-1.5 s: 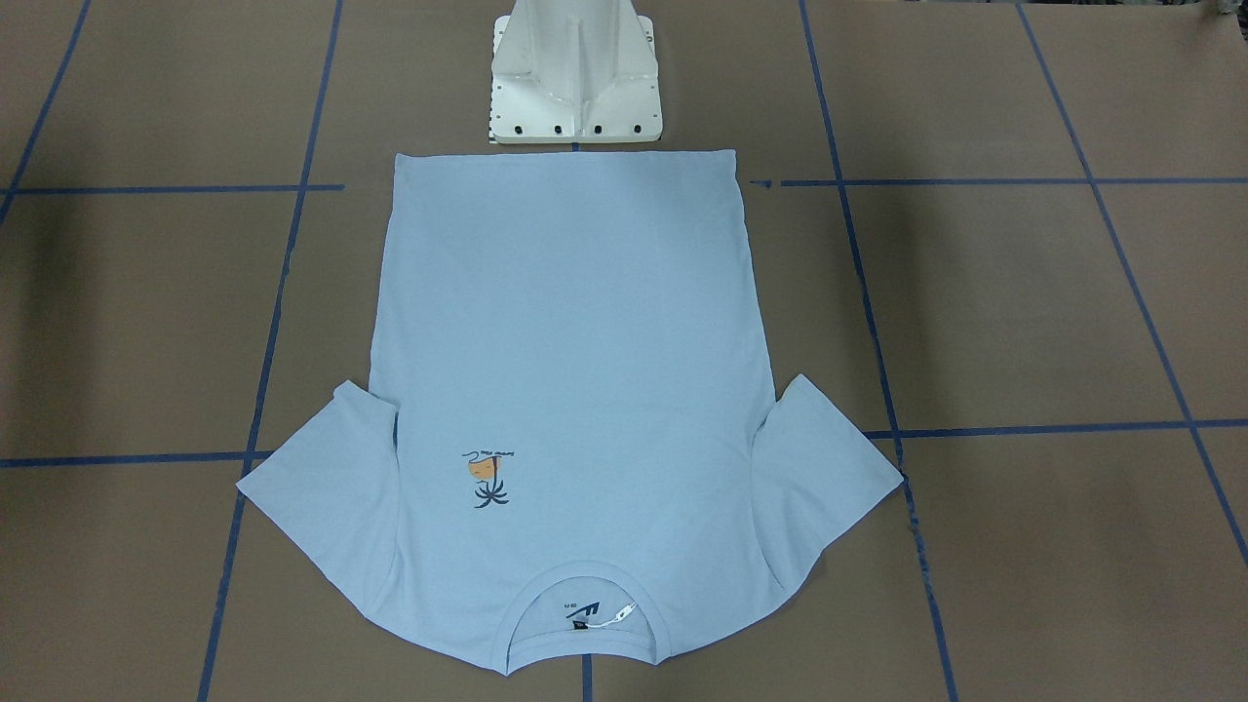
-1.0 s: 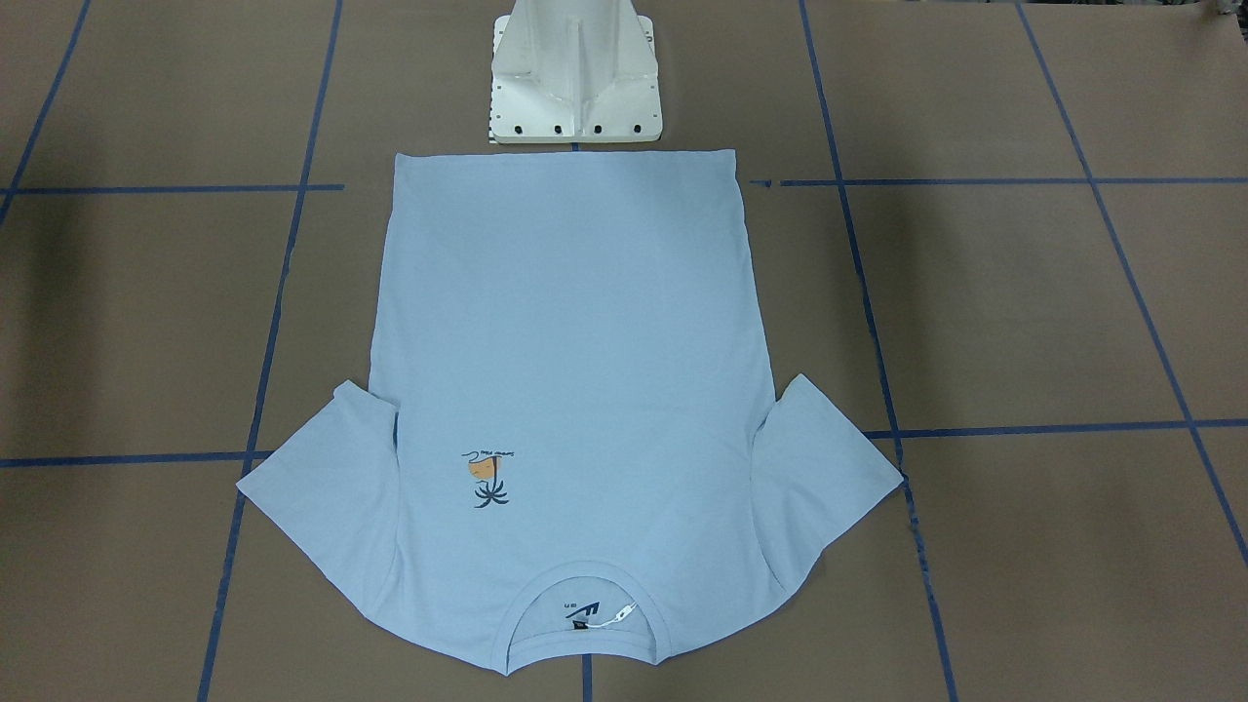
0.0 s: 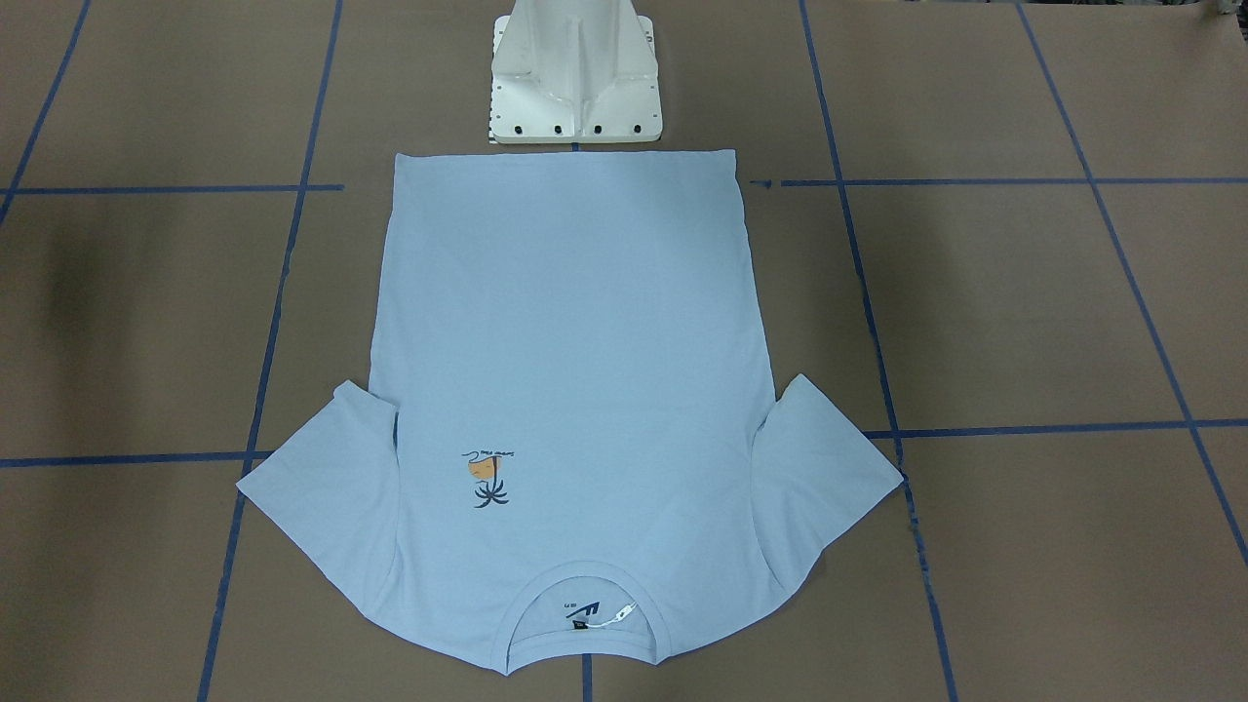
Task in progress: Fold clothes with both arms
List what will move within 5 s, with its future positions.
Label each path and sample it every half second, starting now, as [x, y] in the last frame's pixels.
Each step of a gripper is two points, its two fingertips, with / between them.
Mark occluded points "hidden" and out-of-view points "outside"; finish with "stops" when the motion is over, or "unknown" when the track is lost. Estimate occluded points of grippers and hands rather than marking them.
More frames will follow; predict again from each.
robot's right gripper: outside outside [185, 502]/[110, 512] [255, 498]/[206, 503] [271, 492]/[228, 495] [267, 492]/[230, 495] [256, 492]/[255, 492] [272, 491]/[271, 491] [325, 483]/[325, 483] [425, 466]/[425, 466] [481, 479]/[480, 478]

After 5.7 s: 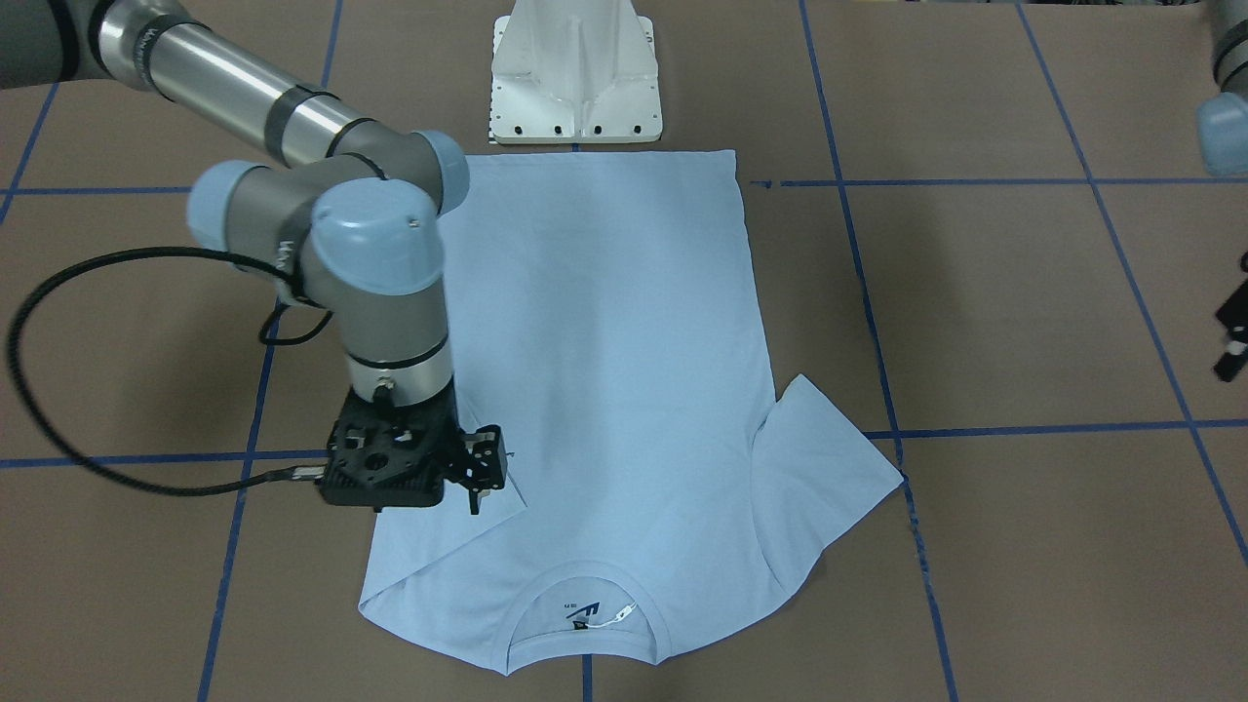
robot's left gripper: outside/[1223, 378] [1076, 433]/[1004, 421] [925, 465]/[887, 465] [909, 481]/[872, 482] [898, 479]/[862, 480] [893, 480]/[865, 480] [900, 481]/[872, 481] [903, 481]/[873, 480] [902, 481]/[872, 480] [899, 481]/[871, 481] [880, 482]/[879, 482]
robot's right gripper: [467, 509]/[388, 507] [259, 548]/[150, 564] [145, 539]/[30, 561] stops

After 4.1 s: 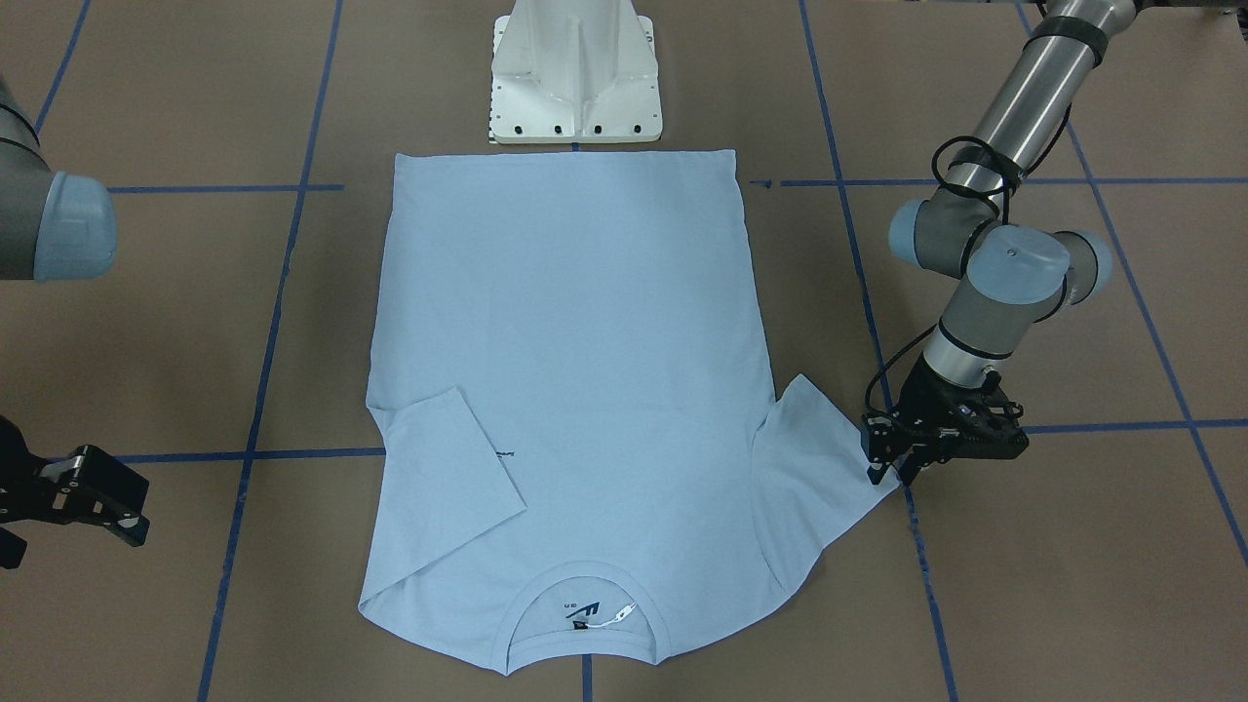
robot's left gripper: [901, 481]/[872, 480] [897, 482]/[872, 481] [876, 482]/[875, 482] [805, 464]/[804, 464] [717, 454]/[716, 455] [707, 471]/[699, 472] [732, 451]/[673, 443] [756, 394]/[683, 373] [774, 336]/[705, 320] [757, 259]/[700, 250] [734, 206]/[692, 204]
robot's right gripper: [140, 536]/[27, 557] [138, 536]/[24, 557] [136, 536]/[23, 557] [136, 536]/[22, 556] [136, 536]/[23, 556] [145, 532]/[34, 552] [150, 512]/[47, 528] [201, 444]/[111, 451] [391, 326]/[316, 333] [427, 221]/[368, 223] [420, 172]/[376, 170]

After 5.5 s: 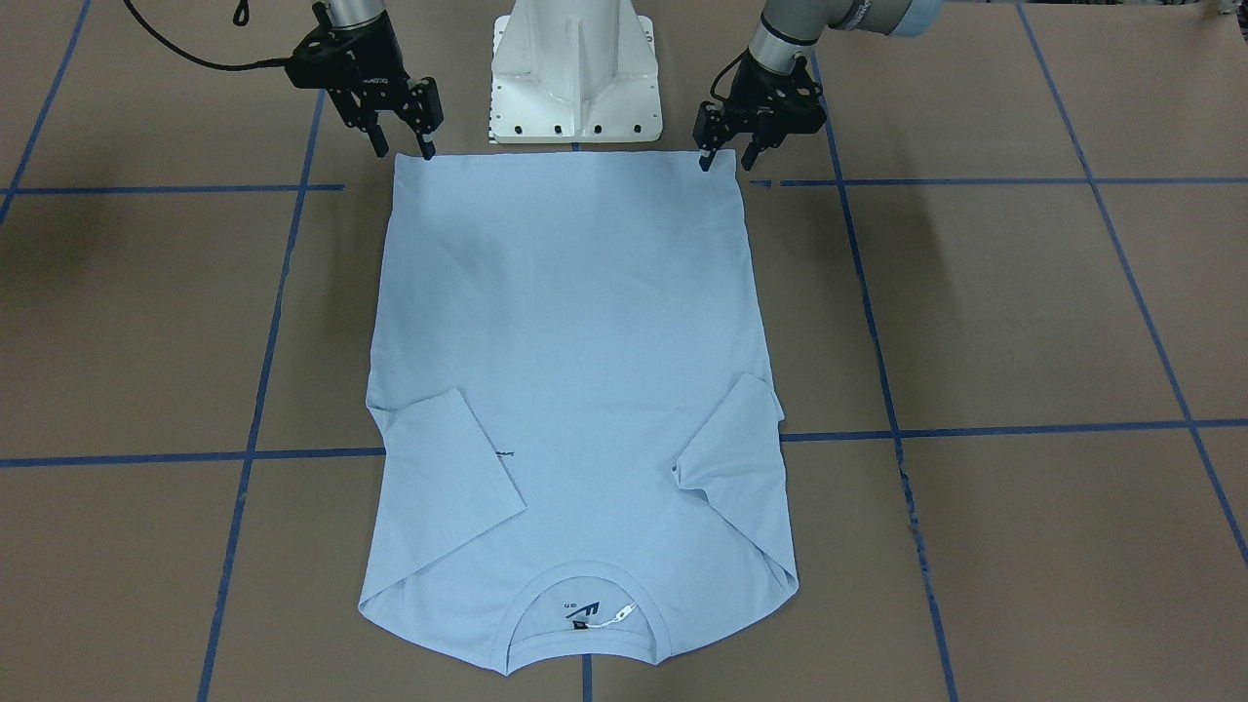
robot's left gripper: [742, 171]/[703, 171] [735, 154]/[697, 154] [735, 153]/[699, 154] [738, 155]/[703, 157] [737, 156]/[704, 158] [723, 158]/[712, 158] [716, 158]/[715, 158] stops

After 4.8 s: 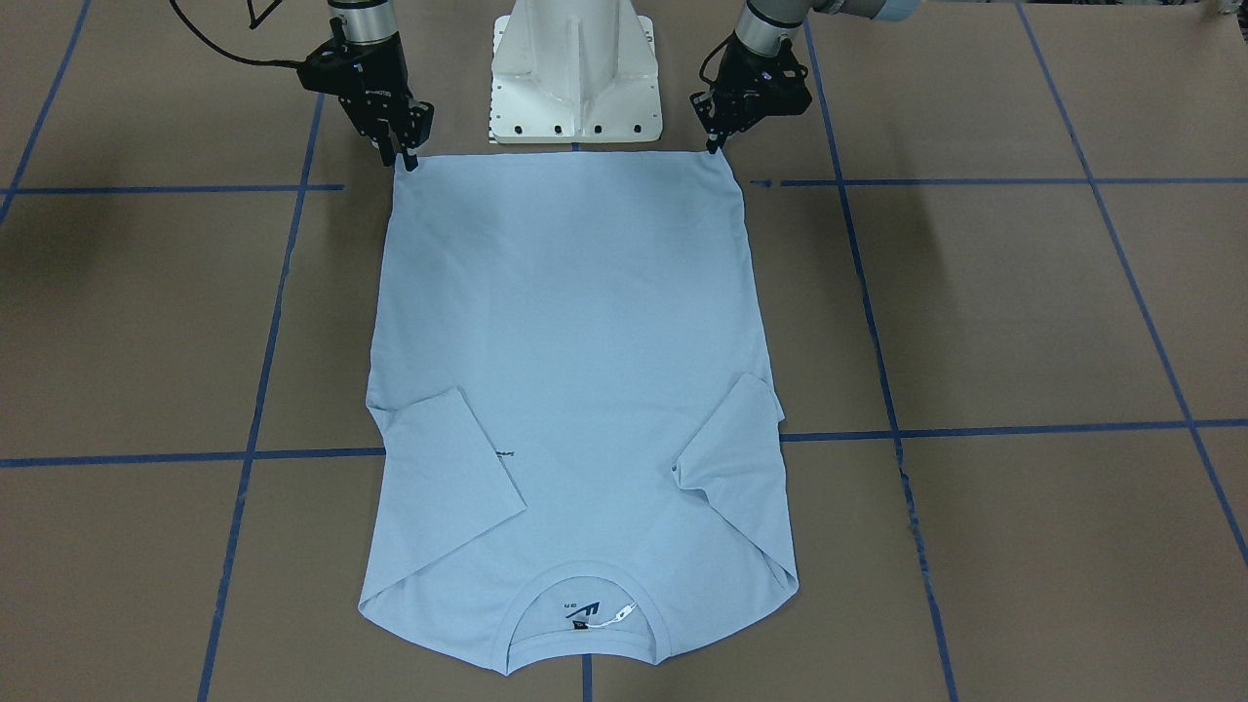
light blue T-shirt: [575, 411] [575, 411] [575, 411] [575, 411] [575, 411] [575, 411] [577, 387] [581, 340] [584, 293] [585, 300] [590, 357]
robot's left gripper: [711, 154]/[711, 154] [710, 152]/[709, 152] [709, 149]/[708, 150] [708, 149]/[708, 149] [708, 149]/[708, 149] [708, 149]/[708, 149] [708, 149]/[708, 149] [704, 108]/[704, 108] [729, 6]/[729, 6] [752, 80]/[751, 80] [798, 241]/[797, 241]
robot's right gripper: [413, 172]/[391, 167] [402, 171]/[402, 171] [395, 169]/[395, 169] [418, 166]/[381, 157] [421, 169]/[382, 159] [419, 172]/[396, 166] [407, 172]/[406, 171] [396, 130]/[394, 129] [381, 61]/[380, 61] [387, 113]/[386, 113] [382, 243]/[381, 243]

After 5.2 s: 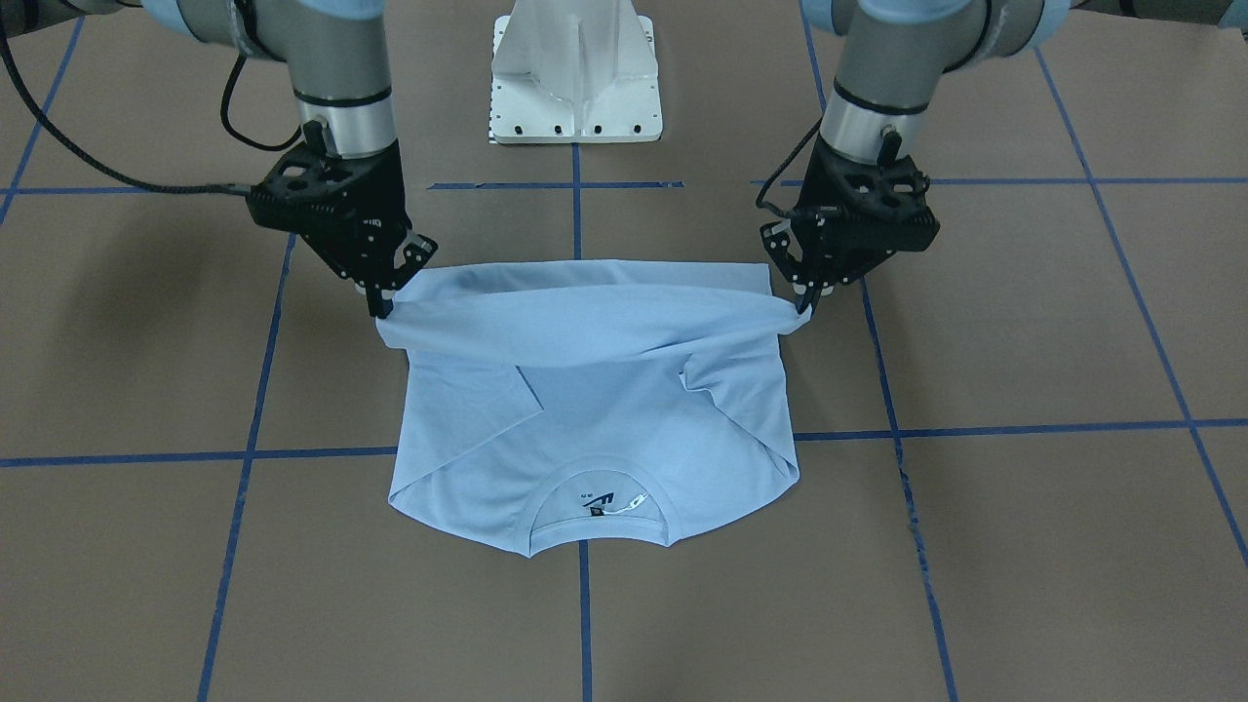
light blue T-shirt: [593, 386] [593, 397] [594, 405] [595, 413] [596, 415] [597, 415] [597, 415] [597, 415] [608, 416] [643, 418] [673, 419]
robot's left gripper: [803, 307]/[803, 307] [804, 432]/[803, 432] [807, 483]/[806, 483] [819, 492]/[794, 490] [845, 402]/[770, 385] [819, 318]/[755, 302] [804, 311]/[757, 303] [787, 306]/[749, 300] [765, 303]/[763, 303] [818, 324]/[817, 324] [954, 449]/[953, 449]
robot's right gripper: [384, 312]/[382, 311] [386, 443]/[385, 443] [389, 477]/[387, 477] [401, 482]/[386, 478] [450, 461]/[377, 454] [469, 432]/[391, 429] [476, 420]/[397, 420] [477, 417]/[398, 416] [479, 414]/[400, 414] [480, 413]/[401, 412] [485, 405]/[406, 406]

